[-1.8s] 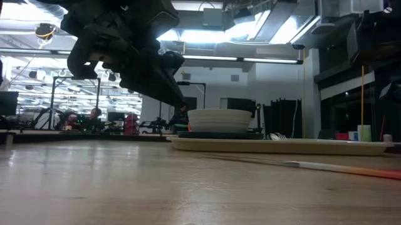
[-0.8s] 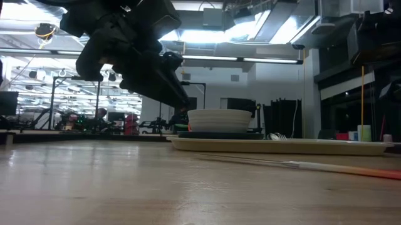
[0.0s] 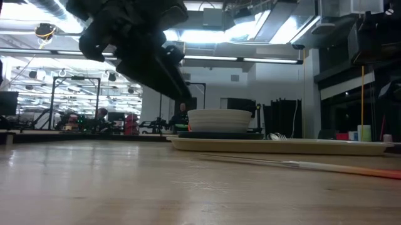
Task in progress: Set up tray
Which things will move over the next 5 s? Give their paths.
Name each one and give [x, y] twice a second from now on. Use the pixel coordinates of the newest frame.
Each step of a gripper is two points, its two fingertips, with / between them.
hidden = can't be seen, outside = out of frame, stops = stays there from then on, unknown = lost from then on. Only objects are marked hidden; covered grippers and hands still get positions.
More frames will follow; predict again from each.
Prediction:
knife with orange and white handle: [304, 166] [303, 165] [299, 165] [296, 164] [293, 164] [290, 163] [288, 163] stops
robot's left gripper: [189, 98]/[180, 98] [186, 132]/[176, 135] [196, 126]/[188, 127] [188, 129]/[179, 130] [176, 152]/[167, 155] [180, 145]/[171, 149] [187, 143]/[179, 146] [193, 140]/[186, 143] [193, 145]/[185, 147] [194, 148]/[187, 151] [187, 161]/[179, 165]
robot's right gripper: outside outside outside [397, 171]/[397, 171] [380, 168]/[380, 168] [379, 168]/[379, 168] [379, 168]/[379, 168] [375, 167]/[375, 167] stops

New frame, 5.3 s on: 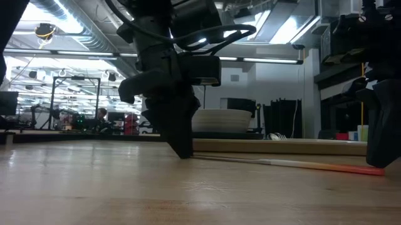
robot's left gripper: [182, 163]/[178, 165] [181, 164]/[178, 165] [180, 165]/[178, 166] [185, 147]/[181, 148] [194, 131]/[190, 134] [182, 147]/[176, 150] [180, 153]/[174, 156] [179, 160]/[172, 162] [176, 161]/[174, 162] [175, 162]/[175, 162] [178, 160]/[178, 160]
robot's right gripper: [372, 167]/[372, 167] [372, 167]/[372, 167] [371, 166]/[371, 166] [370, 166]/[370, 166] [371, 166]/[371, 166] [371, 166]/[371, 166] [372, 166]/[372, 166] [372, 166]/[372, 166] [371, 166]/[371, 166] [371, 166]/[371, 166] [367, 156]/[366, 156]

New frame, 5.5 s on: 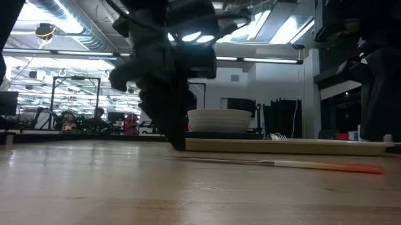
knife with orange and white handle: [281, 164] [277, 164] stops
robot's left gripper: [181, 150]/[180, 150] [182, 131]/[182, 131] [177, 131]/[177, 131] [168, 148]/[168, 148] [164, 151]/[163, 151] [163, 151]/[163, 151] [158, 168]/[158, 168] [156, 170]/[156, 170] [154, 171]/[154, 171] stops
robot's right gripper: [365, 139]/[364, 139] [385, 146]/[384, 146] [386, 147]/[385, 147] [385, 147]/[385, 147] [383, 146]/[382, 146] [383, 146]/[382, 146] [383, 146]/[382, 146] [384, 147]/[378, 145] [383, 147]/[375, 145] [374, 145]/[367, 143] [368, 143]/[361, 142]

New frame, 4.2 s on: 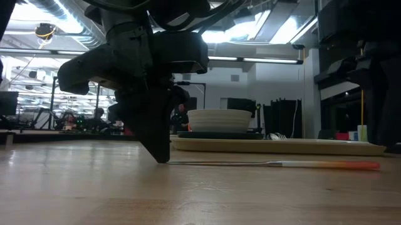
robot's left gripper: [154, 171]/[154, 171] [153, 172]/[153, 172] [153, 172]/[153, 172] [153, 172]/[153, 172] [153, 172]/[153, 172] [154, 172]/[154, 172] [154, 172]/[154, 172] [154, 172]/[154, 172] [155, 171]/[155, 171] [158, 142]/[155, 142] [158, 141]/[155, 142]
robot's right gripper: [380, 146]/[372, 144] [377, 146]/[369, 144] [365, 143]/[356, 140] [395, 164]/[370, 155] [392, 177]/[368, 168] [386, 177]/[362, 171] [381, 177]/[358, 170] [371, 174]/[358, 171] [371, 175]/[357, 170] [372, 174]/[357, 170] [370, 158]/[357, 156]

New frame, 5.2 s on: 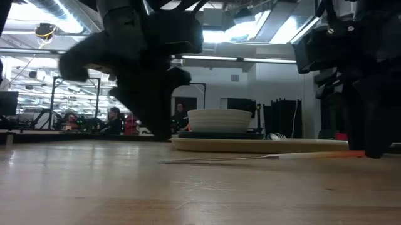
knife with orange and white handle: [271, 157] [271, 156] [266, 156] [256, 154] [252, 153] [237, 149] [222, 141] [223, 143] [231, 152] [230, 155] [216, 139]
robot's left gripper: [166, 138]/[163, 139] [221, 107]/[216, 108] [238, 116]/[234, 117] [233, 121]/[230, 120] [226, 142]/[220, 145] [226, 143]/[220, 145] [224, 144]/[217, 144] [215, 163]/[210, 165] [214, 164]/[213, 164] [212, 165]/[212, 165] [195, 149]/[195, 149]
robot's right gripper: [368, 158]/[356, 156] [368, 157]/[355, 155] [362, 155]/[350, 154] [347, 153]/[337, 152] [343, 151]/[334, 151] [334, 143]/[325, 144] [313, 126]/[306, 128] [314, 126]/[306, 128] [313, 126]/[306, 128] [315, 121]/[308, 124] [301, 83]/[294, 85]

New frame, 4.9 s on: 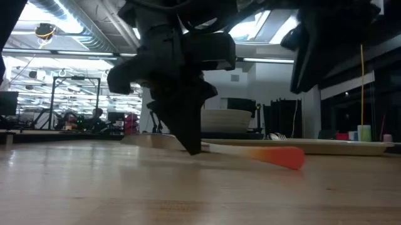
knife with orange and white handle: [214, 149] [224, 103] [202, 78] [188, 63] [187, 61] [186, 59] [186, 59] [185, 59] [186, 60] [187, 60] [189, 62]
robot's left gripper: [196, 152]/[196, 152] [207, 111]/[207, 111] [193, 57]/[193, 57] [175, 70]/[174, 70] [174, 64]/[174, 64] [174, 63]/[174, 63] [173, 64]/[173, 64] [174, 64]/[173, 64] [175, 63]/[174, 63] [178, 63]/[178, 63] [178, 62]/[178, 62]
robot's right gripper: [300, 92]/[293, 94] [315, 62]/[306, 63] [294, 34]/[289, 37] [275, 26]/[273, 29] [222, 28]/[222, 32] [198, 38]/[199, 41] [185, 49]/[187, 52] [183, 49]/[185, 52] [185, 53]/[186, 55] [192, 64]/[194, 66] [196, 69]/[197, 69]

